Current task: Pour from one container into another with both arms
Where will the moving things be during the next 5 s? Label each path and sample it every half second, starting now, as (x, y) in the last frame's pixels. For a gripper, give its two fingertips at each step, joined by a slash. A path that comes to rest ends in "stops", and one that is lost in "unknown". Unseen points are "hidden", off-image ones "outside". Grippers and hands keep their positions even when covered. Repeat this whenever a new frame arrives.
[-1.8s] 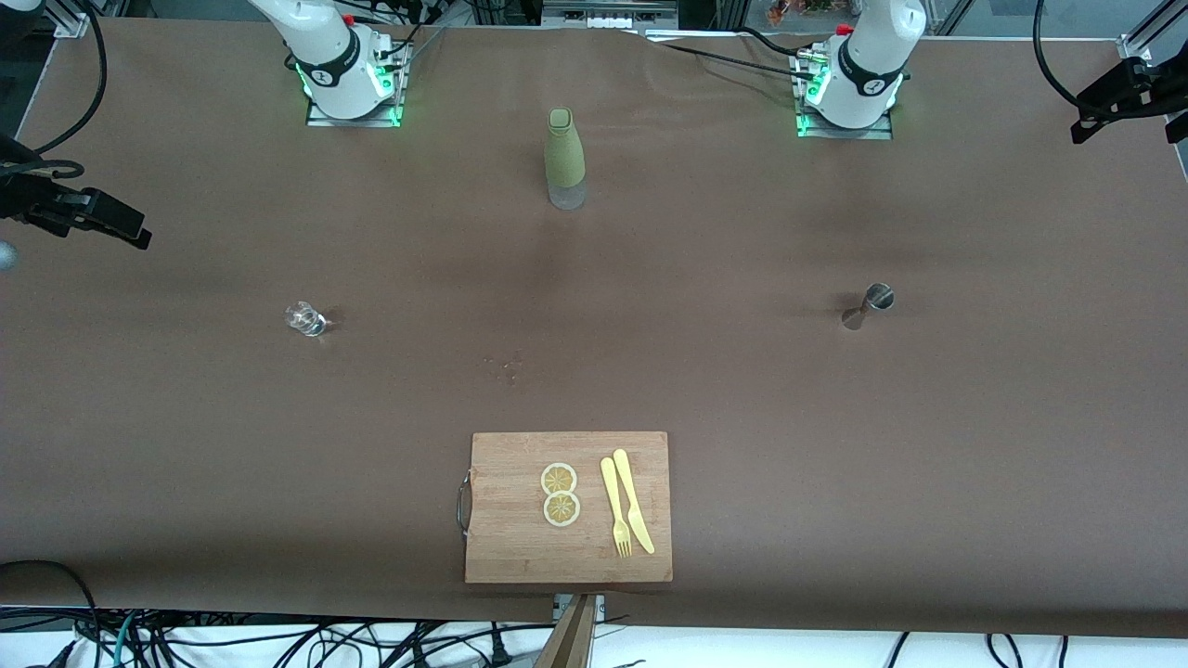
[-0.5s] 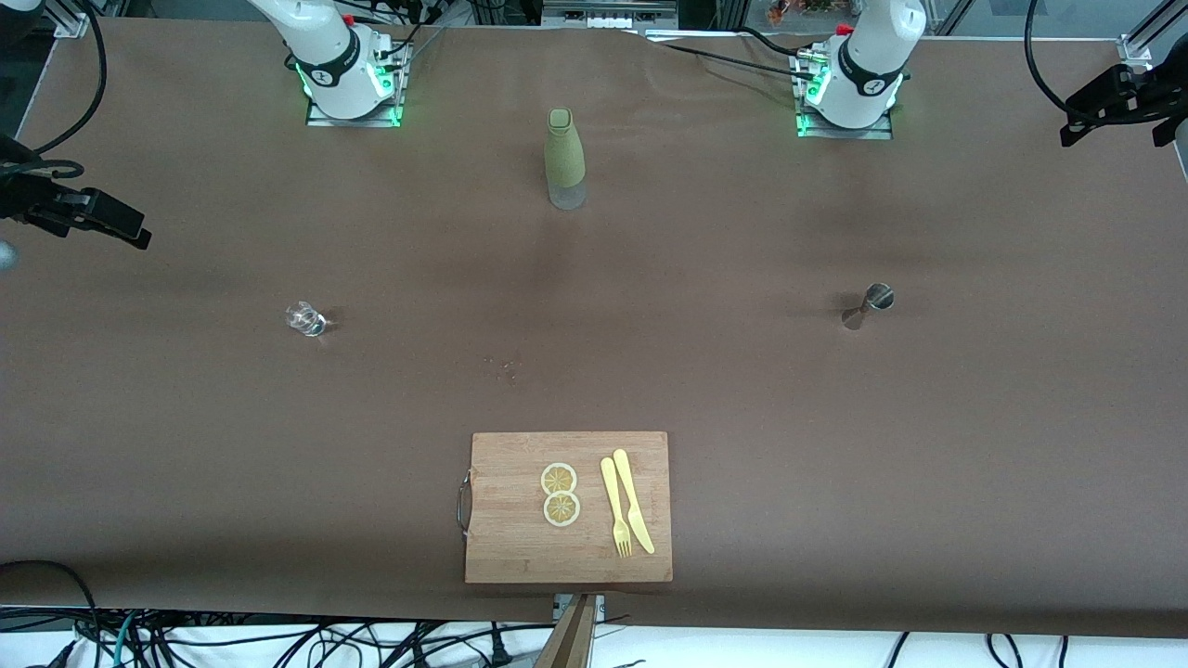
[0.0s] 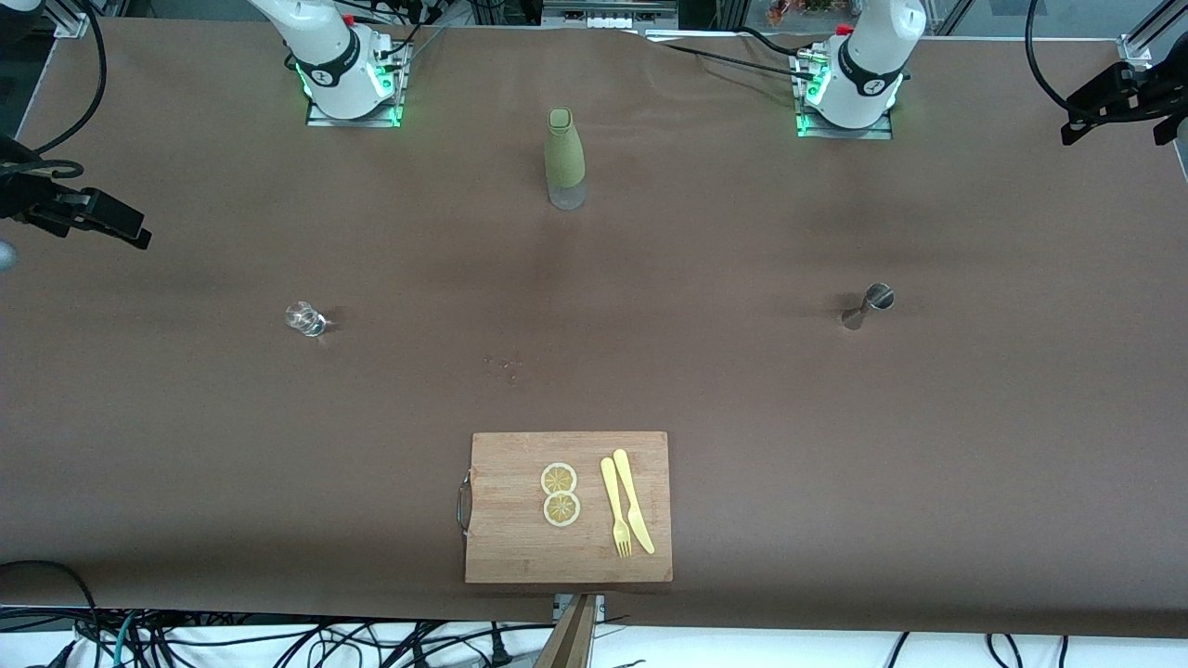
robot's left gripper: (1064, 139)/(1150, 138) (1065, 138)/(1151, 137) (1066, 138)/(1152, 136) (1066, 138)/(1152, 137) (1065, 141)/(1151, 139) (1042, 179)/(1121, 178) (1015, 215)/(1087, 214) (991, 243)/(1053, 252) (987, 275)/(1033, 301) (987, 276)/(1016, 316) (968, 288)/(983, 338)
robot's right gripper: (67, 231)/(141, 242) (67, 231)/(141, 242) (74, 236)/(146, 247) (103, 257)/(172, 268) (113, 265)/(179, 274) (86, 280)/(152, 267) (118, 311)/(167, 279) (159, 326)/(197, 285) (191, 332)/(220, 286) (227, 339)/(250, 292) (251, 330)/(268, 283)

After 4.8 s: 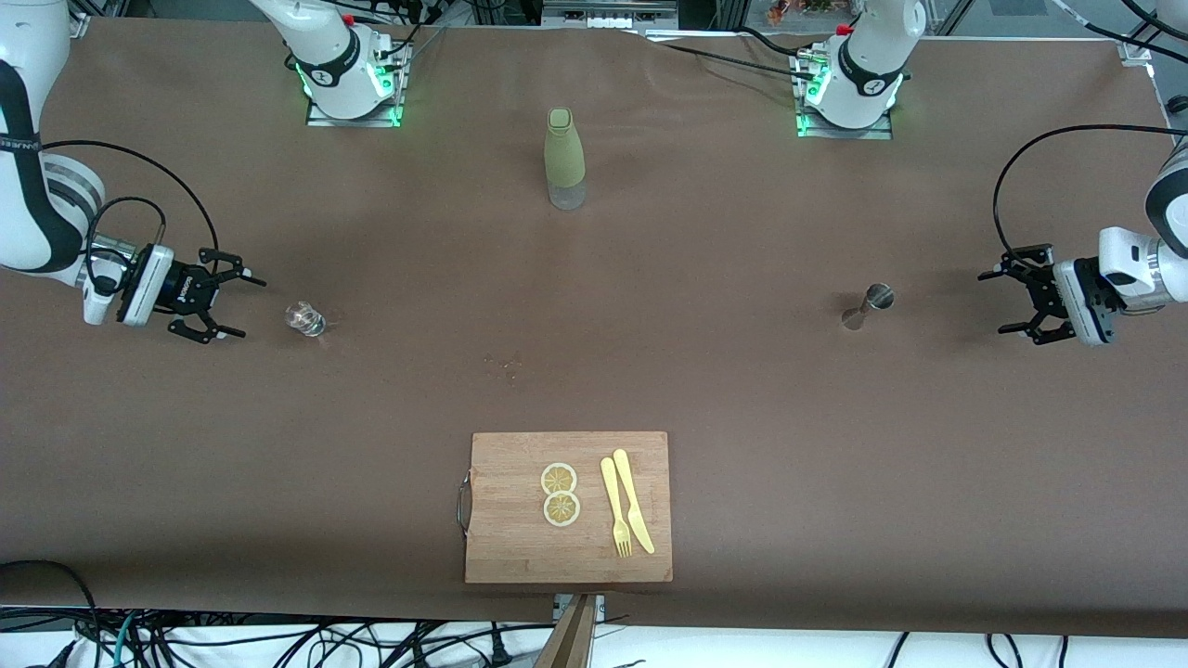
robot's left gripper: (981, 280)/(1000, 328) (934, 302)/(945, 351) (897, 306)/(905, 353) (879, 303)/(885, 349) (867, 304)/(873, 348) (860, 301)/(863, 341) (855, 302)/(858, 337) (857, 301)/(860, 333) (858, 306)/(860, 327) stops
robot's right gripper: (246, 333)/(264, 286) (264, 330)/(280, 282) (278, 329)/(294, 282) (277, 327)/(292, 281) (276, 335)/(291, 289) (285, 339)/(297, 292) (298, 335)/(308, 290) (305, 337)/(313, 291) (315, 336)/(322, 290) (321, 333)/(326, 290) (323, 330)/(327, 301)

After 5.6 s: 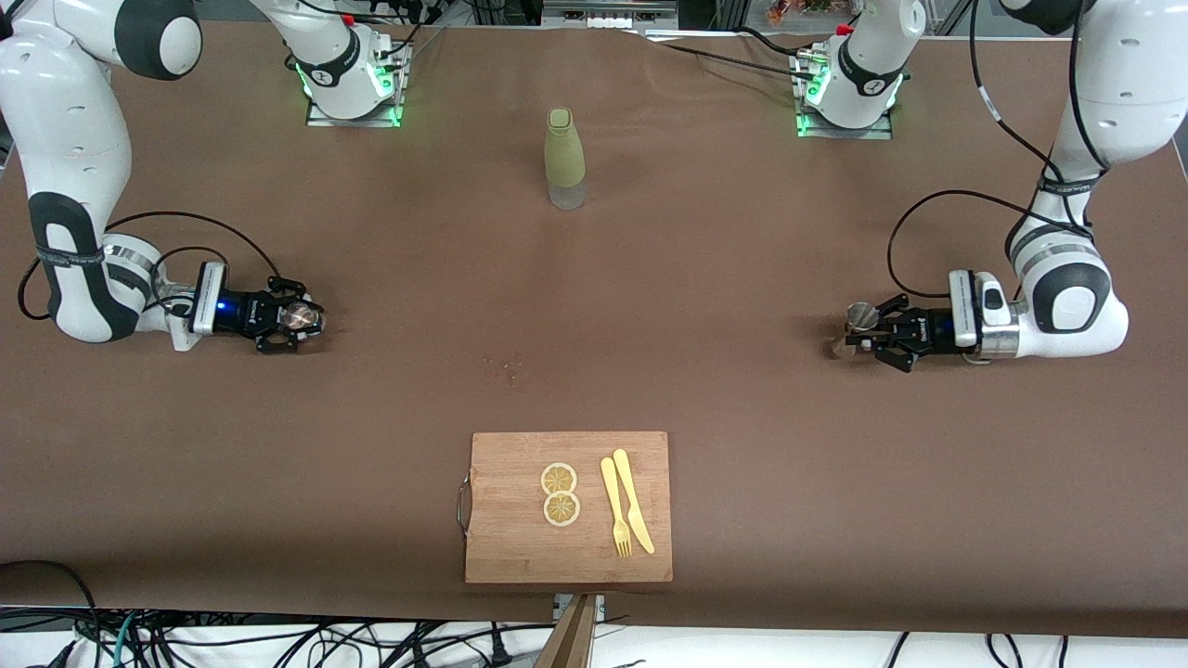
small clear glass: (304, 319) (305, 319) (306, 319) (304, 317) (310, 322) (324, 336) (340, 361) (360, 372) (379, 374) (394, 375) (410, 375)
metal jigger: (854, 327) (753, 325) (654, 322) (568, 320) (527, 323) (510, 335) (504, 343) (486, 331) (479, 336) (477, 340) (473, 344)
robot's left gripper: (846, 329)/(847, 340) (754, 328)/(753, 338) (651, 320)/(650, 331) (572, 311)/(573, 323) (532, 313)/(535, 324) (521, 327)/(524, 338) (520, 337)/(523, 348) (498, 327)/(501, 338) (492, 329)/(495, 341) (493, 336)/(496, 347) (487, 338)/(490, 349)
robot's right gripper: (324, 328)/(327, 309) (326, 328)/(328, 309) (329, 328)/(332, 308) (331, 326)/(332, 311) (334, 325)/(335, 314) (357, 344)/(357, 333) (375, 368)/(376, 356) (395, 379)/(396, 368) (412, 378)/(412, 365) (427, 377)/(426, 365) (445, 377)/(444, 365)

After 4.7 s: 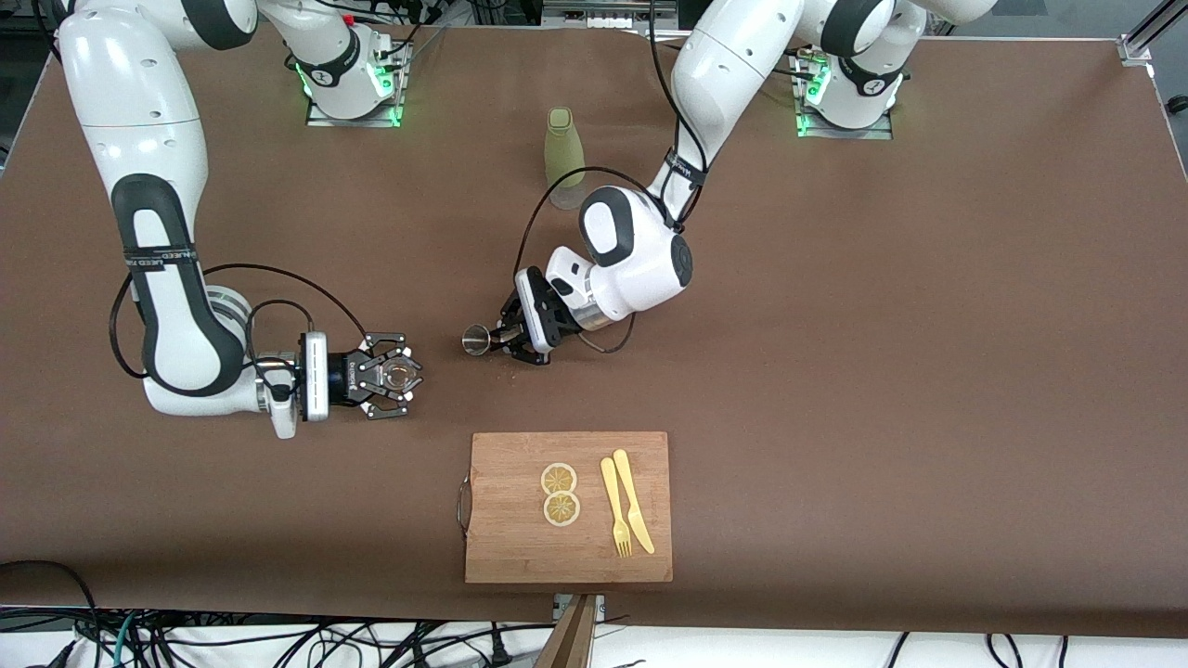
small clear glass: (399, 375) (414, 375) (421, 371) (423, 368) (427, 365) (433, 364) (439, 363) (447, 361) (454, 359) stops
metal jigger: (477, 341) (472, 346) (475, 354) (477, 359) (479, 364) stops
robot's left gripper: (492, 337)/(495, 348) (486, 341)/(489, 352) (487, 347)/(491, 358) (490, 351)/(494, 362) (493, 357)/(497, 368) (492, 362)/(497, 372) stops
robot's right gripper: (432, 378)/(432, 366) (448, 375)/(447, 363) (451, 373)/(450, 361) (451, 371)/(449, 359) (456, 364)/(454, 352) (461, 366)/(459, 353) (462, 365)/(460, 352) (469, 364)/(468, 351) (477, 360)/(475, 348) stops

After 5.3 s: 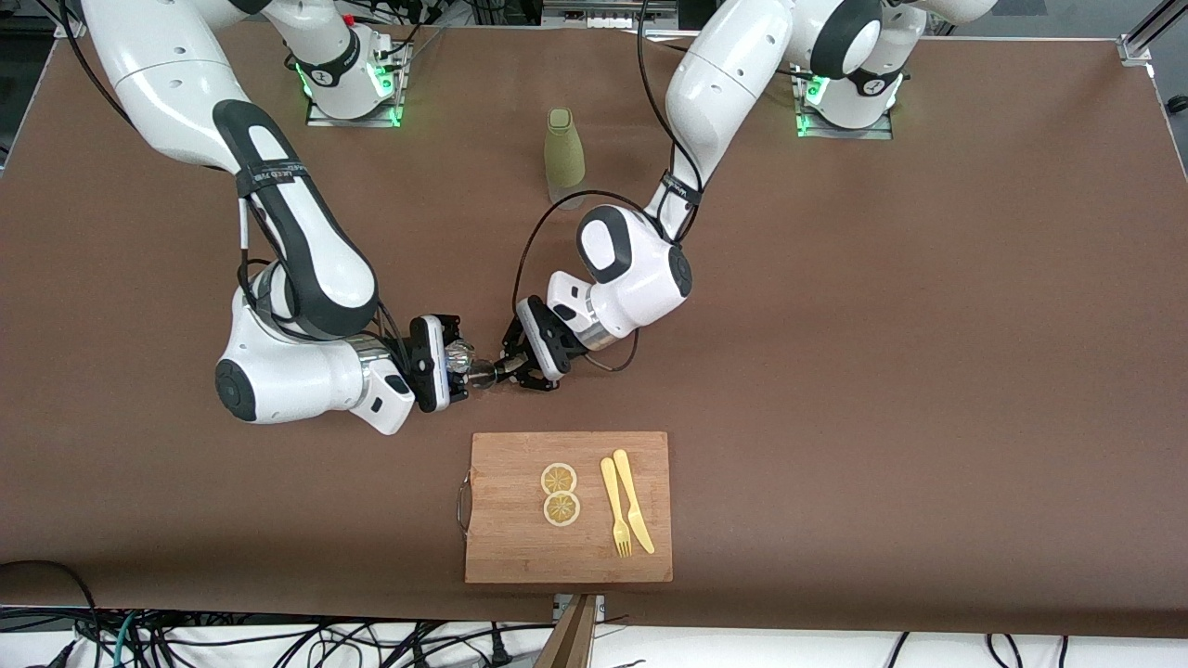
small clear glass: (460, 356) (461, 357) (462, 358) (461, 359) (452, 362) (434, 369) (401, 377) (366, 374) (347, 357) (329, 340) (318, 332)
metal jigger: (479, 373) (478, 370) (477, 367) (477, 366) (477, 366) (486, 375) (533, 389) (611, 377) (701, 349) (791, 320) (857, 313)
robot's left gripper: (496, 368)/(500, 378) (493, 364)/(497, 375) (491, 361)/(495, 372) (490, 361)/(495, 372) (490, 361)/(495, 372) (497, 371)/(502, 382) (535, 389)/(539, 401) (611, 373)/(611, 385) (740, 331)/(736, 342) (821, 307)/(817, 315) (846, 308)/(842, 317)
robot's right gripper: (476, 360)/(475, 348) (476, 359)/(475, 347) (473, 362)/(472, 350) (472, 362)/(471, 350) (469, 365)/(468, 351) (456, 373)/(454, 359) (433, 381)/(431, 367) (389, 383)/(388, 369) (359, 363)/(359, 351) (349, 343)/(350, 331) (345, 340)/(346, 325)

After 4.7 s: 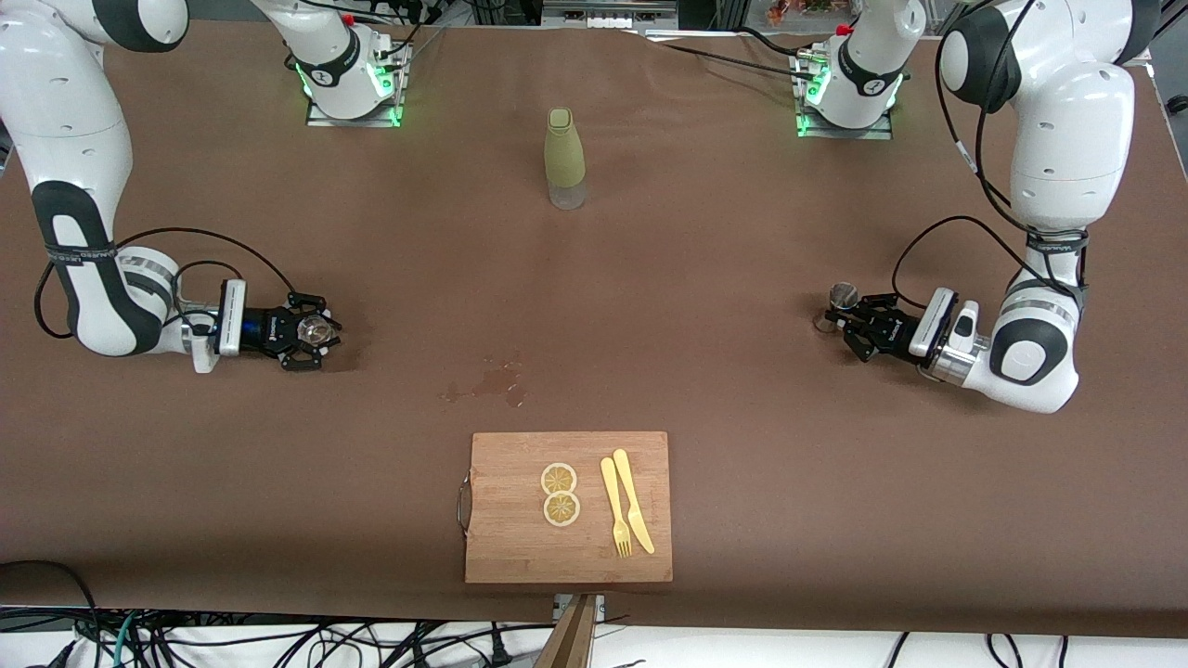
metal jigger: (835, 306) (879, 323) (930, 357) (924, 378) (913, 381) stops
robot's left gripper: (829, 305)/(825, 314) (875, 319)/(871, 328) (921, 358)/(921, 369) (917, 376)/(918, 387) (901, 379)/(902, 390) (899, 376)/(901, 387) (898, 372)/(900, 385) (898, 370)/(900, 384) (902, 353)/(909, 400) (966, 357)/(975, 406) (1083, 348)/(1101, 404)
robot's right gripper: (347, 340)/(348, 326) (344, 341)/(345, 325) (342, 344)/(345, 325) (333, 356)/(338, 315) (309, 361)/(318, 315) (273, 367)/(283, 318) (224, 386)/(233, 332) (225, 398)/(236, 346) (230, 392)/(256, 351) (230, 364)/(270, 340) (181, 306)/(235, 297)

